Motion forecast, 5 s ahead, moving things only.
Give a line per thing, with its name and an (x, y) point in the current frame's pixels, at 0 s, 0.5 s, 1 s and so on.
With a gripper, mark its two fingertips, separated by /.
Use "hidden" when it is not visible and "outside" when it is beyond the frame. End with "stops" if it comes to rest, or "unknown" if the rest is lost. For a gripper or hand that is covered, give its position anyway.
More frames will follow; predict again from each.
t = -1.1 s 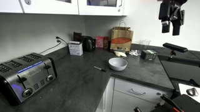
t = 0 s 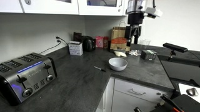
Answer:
black and white marker: (100, 69) (100, 69) (100, 69) (100, 69) (99, 68) (98, 66) (98, 66) (98, 66) (95, 67) (90, 69) (88, 71)
gripper: (135, 44)/(129, 46) (113, 52)/(107, 56) (104, 60)/(99, 64) (101, 67)/(99, 70) (99, 66)/(97, 69) (99, 64)/(97, 66) (101, 65)/(99, 66) (101, 66)/(100, 67) (98, 66)/(97, 66) (92, 70)/(91, 70) (90, 71)/(89, 72)

